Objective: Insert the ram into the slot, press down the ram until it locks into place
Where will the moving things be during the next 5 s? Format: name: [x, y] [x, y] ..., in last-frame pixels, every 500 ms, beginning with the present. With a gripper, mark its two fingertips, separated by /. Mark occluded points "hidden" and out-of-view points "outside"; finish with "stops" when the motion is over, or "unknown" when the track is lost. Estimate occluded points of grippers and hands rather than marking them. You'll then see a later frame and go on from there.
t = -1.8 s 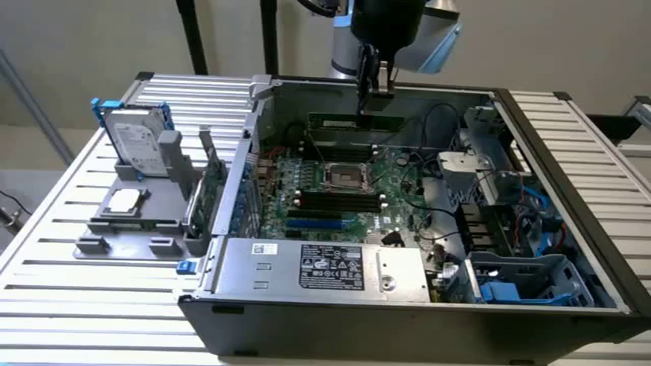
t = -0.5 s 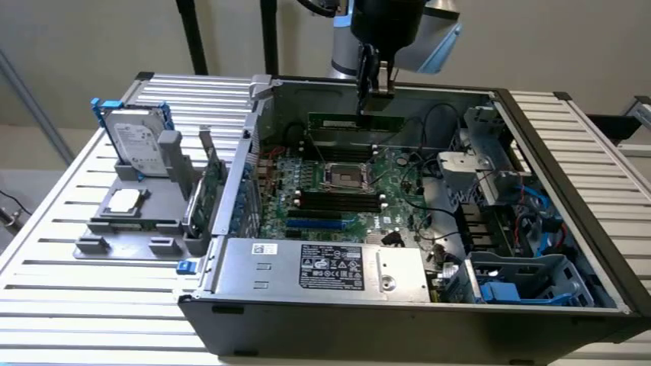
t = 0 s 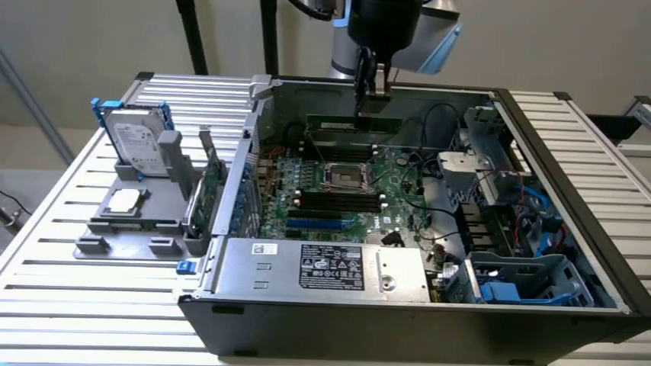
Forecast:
green RAM stick: [354, 125] [352, 130] [349, 138] [348, 148] [347, 157] [346, 163] [345, 168] [345, 171] [344, 175] [342, 180] [342, 184]
gripper: [359, 123]/[359, 125] [356, 129]/[357, 130] [355, 135]/[355, 137] [352, 149]/[352, 151] [352, 157]/[352, 159] [351, 163]/[351, 165] [350, 168]/[350, 169] [349, 172]/[350, 174] [349, 176]/[349, 178] [347, 180]/[347, 182] [345, 184]/[345, 186]

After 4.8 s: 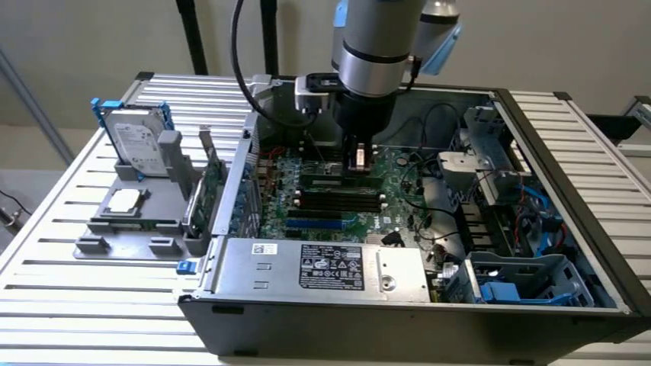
green RAM stick: [342, 182] [341, 186] [341, 189] [343, 191] [343, 192] [342, 194] stops
gripper: [345, 182]/[345, 184] [345, 186]/[345, 188] [346, 188]/[346, 190] [346, 190]/[346, 192] [346, 191]/[347, 193] [347, 193]/[347, 195] stops

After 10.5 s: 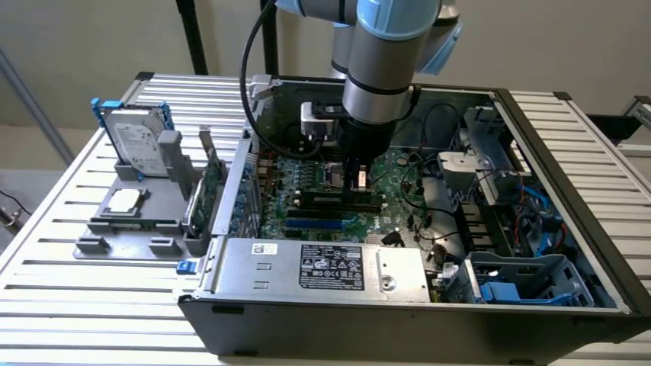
gripper: [346, 200]/[346, 202] [345, 200]/[346, 202] [345, 200]/[346, 202] [345, 201]/[345, 202] [345, 201]/[345, 203] [345, 200]/[345, 204] [345, 193]/[346, 202] stops

